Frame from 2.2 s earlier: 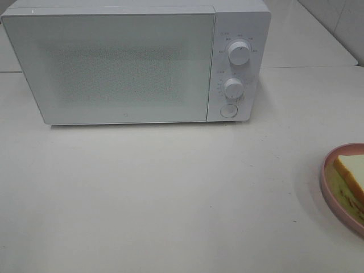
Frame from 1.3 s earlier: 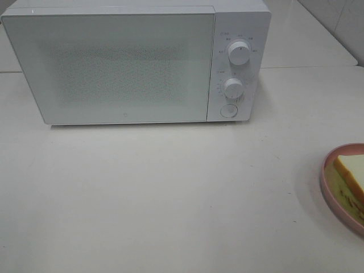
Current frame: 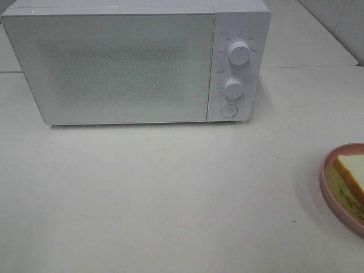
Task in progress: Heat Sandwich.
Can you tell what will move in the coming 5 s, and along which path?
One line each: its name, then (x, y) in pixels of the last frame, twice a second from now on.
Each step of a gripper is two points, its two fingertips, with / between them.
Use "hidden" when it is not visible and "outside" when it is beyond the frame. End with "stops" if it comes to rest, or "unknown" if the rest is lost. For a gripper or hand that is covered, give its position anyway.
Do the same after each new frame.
black robot gripper: outside outside outside outside (271, 65)/(275, 59) (255, 88)/(259, 82) (239, 113)/(243, 107) (231, 130)/(234, 125) (218, 119)/(222, 114) (220, 116)/(224, 111) (222, 113)/(226, 109)

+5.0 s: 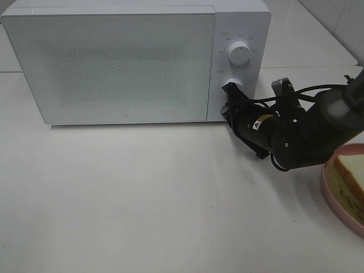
white microwave door: (117, 68) (117, 68) (115, 75) (99, 98) (65, 122) (48, 131) stops
black robot gripper: (222, 113)/(226, 109) (223, 112)/(227, 108) (223, 112)/(226, 108) (222, 113)/(226, 108) (222, 113)/(226, 108) (222, 113)/(226, 108) (226, 112)/(229, 108) (230, 111)/(233, 106) (234, 109)/(237, 104) (249, 117)/(251, 111) (293, 118)/(312, 118)

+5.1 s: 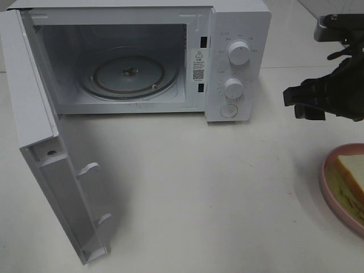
black robot gripper: (299, 118)/(320, 119) (305, 121)/(345, 117) (328, 119)/(361, 116) (342, 139)/(363, 137) (338, 162)/(363, 160) (331, 174)/(363, 172) (326, 173)/(363, 170) (318, 184)/(362, 181) (310, 193)/(353, 190) (307, 203)/(348, 198) (305, 212)/(344, 205)

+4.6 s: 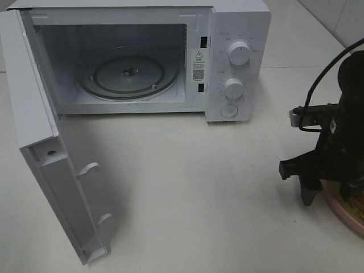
pink plate with sandwich: (363, 191) (363, 191) (363, 191) (363, 191) (363, 191) (363, 190) (363, 189) (363, 186) hidden hidden (363, 156)
black robot gripper: (307, 205)/(347, 201) (305, 214)/(342, 206) (315, 213)/(341, 204) (320, 211)/(339, 203) (324, 210)/(338, 202) (329, 207)/(340, 200) (332, 208)/(342, 200) (345, 209)/(355, 201) (360, 201)/(363, 192) (363, 187)/(363, 175) (363, 173)/(363, 158)

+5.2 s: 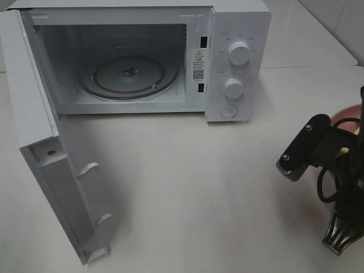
pink plate with sandwich: (363, 156) (315, 159) (263, 163) (210, 162) (179, 134) (154, 110) (135, 94) (131, 81) (132, 68) (136, 55) (138, 51)
black robot gripper: (363, 168)/(363, 151) (330, 160)/(328, 144) (289, 156)/(286, 140) (238, 151)/(233, 136) (203, 119)/(199, 105) (178, 94)/(174, 80) (158, 75)/(154, 63) (150, 63)/(146, 52) (148, 53)/(144, 42) (151, 44)/(148, 33) (153, 41)/(150, 30)

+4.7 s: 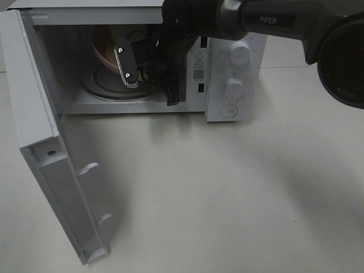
pink plate with sandwich: (137, 50) (138, 52) (136, 57) (135, 67) stops
black robot gripper: (153, 40)/(150, 29) (153, 42)/(151, 31) (151, 46)/(149, 35) (151, 64)/(149, 34) (148, 69)/(145, 40) (148, 71)/(145, 40) (154, 73)/(151, 41) (170, 71)/(168, 36) (207, 64)/(207, 31) (273, 101)/(286, 86) outside

